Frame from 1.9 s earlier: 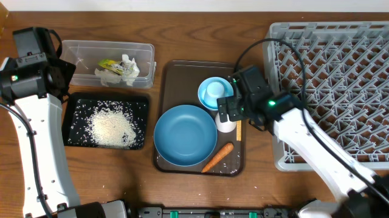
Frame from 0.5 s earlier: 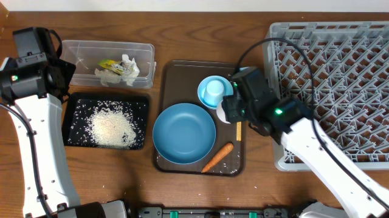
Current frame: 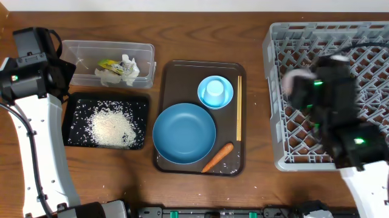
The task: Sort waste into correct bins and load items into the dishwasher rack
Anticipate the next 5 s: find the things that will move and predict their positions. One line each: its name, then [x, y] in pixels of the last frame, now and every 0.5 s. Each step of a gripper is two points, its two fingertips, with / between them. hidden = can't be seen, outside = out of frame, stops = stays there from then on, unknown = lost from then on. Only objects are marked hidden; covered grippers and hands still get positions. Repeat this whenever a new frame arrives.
pale pink cup: [297, 84] hidden hidden [376, 115] [376, 115] [376, 115] [376, 115] [376, 115] hidden hidden [376, 115]
robot's right gripper: [301, 77]/[321, 83] outside outside [338, 43]/[363, 53] [221, 72]/[249, 69] [203, 85]/[229, 81] [202, 91]/[223, 88] [213, 77]/[230, 75] [376, 24]/outside outside outside

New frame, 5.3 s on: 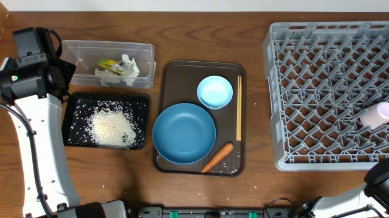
small light blue bowl: [215, 92] [215, 92] [215, 92] [215, 92] [215, 92] [217, 87] [241, 62] [328, 42] [360, 41] [356, 50] [355, 53]
robot's right gripper: outside outside [245, 43]/[265, 43] [191, 76]/[205, 75] [192, 87]/[205, 87] [200, 89]/[200, 89] [226, 40]/[226, 40] [349, 23]/[349, 23] [365, 43]/[365, 43] [364, 43]/[364, 43] [362, 44]/[361, 46]

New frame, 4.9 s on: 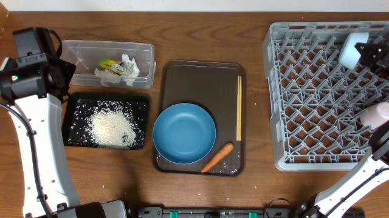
small light blue bowl: [353, 50] [360, 64] [361, 75] stops
large blue plate: [184, 133] [184, 133] [184, 133] [184, 133] [184, 133] [184, 133] [184, 133] [184, 133] [184, 133] [183, 131] [183, 123]
robot's right gripper: [359, 43]/[359, 43] [381, 45]/[382, 61] outside [260, 50]/[291, 50] [162, 119]/[183, 105] [149, 151]/[167, 133] [179, 117]/[204, 103] [168, 128]/[187, 113] [153, 157]/[164, 145] [163, 155]/[167, 151] [159, 142]/[159, 142]

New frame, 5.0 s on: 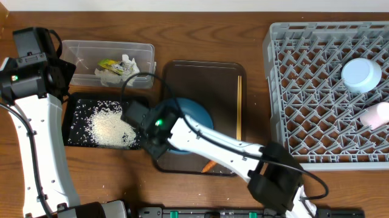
large blue plate: [182, 126] [227, 88] [296, 56] [305, 64] [302, 77] [301, 85] [307, 102] [313, 120] [318, 135] [315, 131] [315, 131]
robot's right gripper: [159, 144]/[159, 144] [220, 68]/[220, 68] [309, 38]/[309, 38] [306, 66]/[306, 66] [310, 70]/[310, 70] [307, 77]/[307, 77] [313, 86]/[313, 86] [323, 88]/[323, 95] [357, 71]/[379, 92] [319, 71]/[349, 84] [227, 86]/[257, 82]

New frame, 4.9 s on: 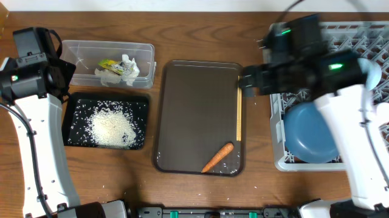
robot's right gripper: [236, 84]/[267, 81] [207, 99]/[235, 98] [210, 109]/[237, 111] stops

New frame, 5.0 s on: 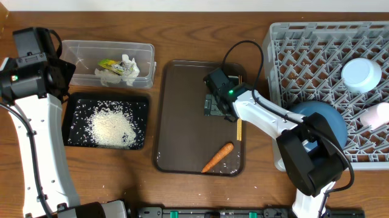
wooden chopstick: [238, 108] [238, 108] [238, 108] [238, 108] [238, 108] [237, 108] [236, 108] [228, 108] [230, 96] [265, 73] [298, 53]
robot's right gripper: [211, 107]/[238, 109] [212, 107]/[238, 109] [211, 107]/[237, 110] [210, 109]/[236, 111] [206, 108]/[233, 109] [211, 109]/[237, 110] [211, 110]/[238, 111] [222, 109]/[228, 109] [227, 101]/[227, 101] [289, 59]/[289, 59] [292, 60]/[292, 60]

